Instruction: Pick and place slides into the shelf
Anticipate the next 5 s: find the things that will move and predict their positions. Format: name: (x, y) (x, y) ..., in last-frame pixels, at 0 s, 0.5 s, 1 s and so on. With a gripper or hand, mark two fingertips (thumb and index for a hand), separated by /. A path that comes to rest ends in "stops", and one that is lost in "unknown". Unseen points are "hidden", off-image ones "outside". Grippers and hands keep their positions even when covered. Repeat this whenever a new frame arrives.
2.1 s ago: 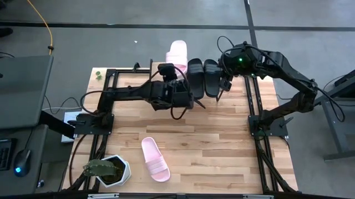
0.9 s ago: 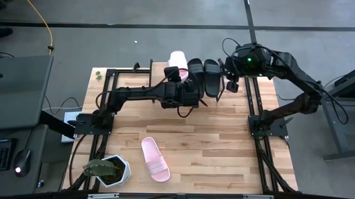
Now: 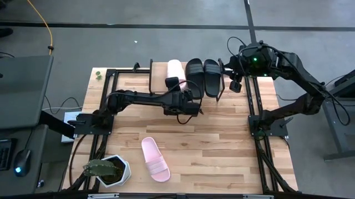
robot's left gripper: (175, 84)/(175, 85) (178, 88)/(178, 89) (178, 90)/(178, 91) (178, 93)/(178, 95) (179, 97)/(180, 102) (178, 96)/(180, 103) (180, 95)/(182, 103) (182, 94)/(183, 102) (177, 87)/(179, 95) (167, 75)/(170, 85) (160, 81)/(163, 91)
robot's right gripper: (222, 73)/(223, 68) (221, 74)/(222, 69) (221, 74)/(222, 69) (221, 74)/(222, 69) (221, 74)/(222, 69) (220, 75)/(221, 70) (220, 75)/(221, 70) (220, 75)/(221, 71) (219, 79)/(220, 75) (208, 94)/(208, 90) (202, 107)/(201, 102)

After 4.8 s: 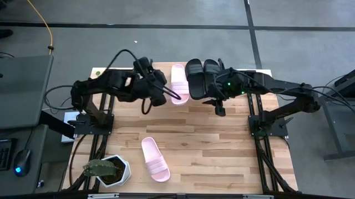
robot's left gripper: (160, 71)/(164, 81) (159, 95)/(160, 105) (158, 107)/(159, 117) (161, 126)/(161, 134) (161, 136)/(161, 144) (157, 143)/(157, 150) (157, 152)/(157, 159) (155, 156)/(155, 162) (155, 162)/(155, 169) (156, 165)/(156, 171) (156, 168)/(156, 170)
robot's right gripper: (202, 103)/(202, 98) (202, 111)/(201, 106) (203, 111)/(202, 107) (204, 114)/(203, 110) (207, 123)/(206, 119) (207, 129)/(205, 124) (207, 129)/(205, 124) (207, 130)/(206, 126) (207, 133)/(206, 128) stops

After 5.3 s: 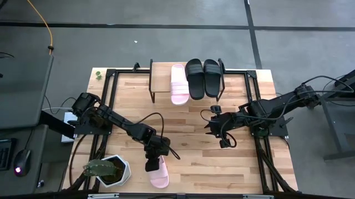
pink slide: (157, 165) (158, 165) (161, 161) (166, 148) (171, 126) (172, 115) (170, 112) (168, 115) (165, 117) (164, 120) (164, 121)
robot's left gripper: (156, 169)/(156, 169) (157, 169)/(157, 169) (160, 165)/(160, 165) (165, 153)/(165, 153) (170, 131)/(170, 131) (170, 113)/(170, 113) (167, 114)/(167, 114) (162, 116)/(162, 117) (161, 119)/(161, 119) stops
robot's right gripper: (206, 133)/(205, 129) (205, 131)/(204, 127) (206, 130)/(205, 125) (206, 125)/(205, 120) (208, 115)/(208, 111) (209, 110)/(210, 106) (205, 116)/(205, 111) (195, 126)/(195, 119) (192, 134)/(191, 127) (185, 138)/(184, 132) (182, 137)/(181, 132)

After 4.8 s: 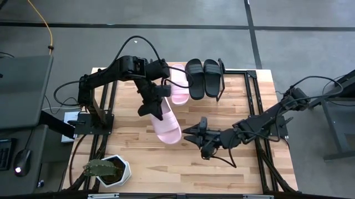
pink slide: (164, 121) (165, 121) (165, 121) (165, 121) (165, 121) (167, 114) (168, 103) (167, 92) (166, 85) (165, 81) (164, 79)
robot's left gripper: (162, 120)/(162, 120) (162, 121)/(162, 121) (162, 121)/(162, 121) (163, 120)/(163, 121) (164, 118)/(164, 119) (166, 110)/(166, 116) (166, 88)/(166, 96) (170, 83)/(170, 91) (172, 79)/(172, 88) stops
robot's right gripper: (184, 137)/(183, 131) (179, 139)/(178, 133) (177, 137)/(176, 131) (176, 135)/(176, 134) (176, 135)/(176, 135) (177, 132)/(177, 131) (175, 121)/(175, 120) (173, 109)/(173, 108) (172, 99)/(172, 99) (170, 95)/(169, 95) (168, 92)/(168, 91)

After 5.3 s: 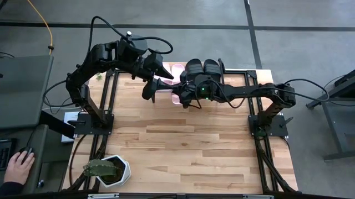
human hand: (12, 162)/(19, 153) (12, 162)/(19, 153) (12, 162)/(19, 153) (12, 162)/(19, 153) outside (9, 169)/(21, 159) (9, 169)/(21, 159) outside outside outside outside
robot's right gripper: (168, 89)/(168, 88) (169, 86)/(168, 85) (166, 88)/(166, 87) (167, 87)/(167, 86) (167, 88)/(167, 87) (166, 89)/(166, 88) (166, 92)/(165, 89) (167, 91)/(166, 88) (168, 93)/(167, 87) (169, 98)/(168, 91) (168, 98)/(167, 89)

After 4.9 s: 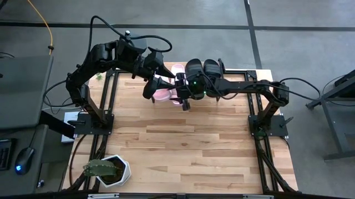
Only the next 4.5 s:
robot's right gripper: (169, 99)/(167, 91) (173, 100)/(171, 90) (169, 104)/(167, 95) (166, 102)/(165, 99) (165, 100)/(165, 100) (166, 99)/(166, 99) (166, 102)/(166, 102) (164, 99)/(164, 99) (164, 94)/(164, 94) (164, 95)/(164, 95)

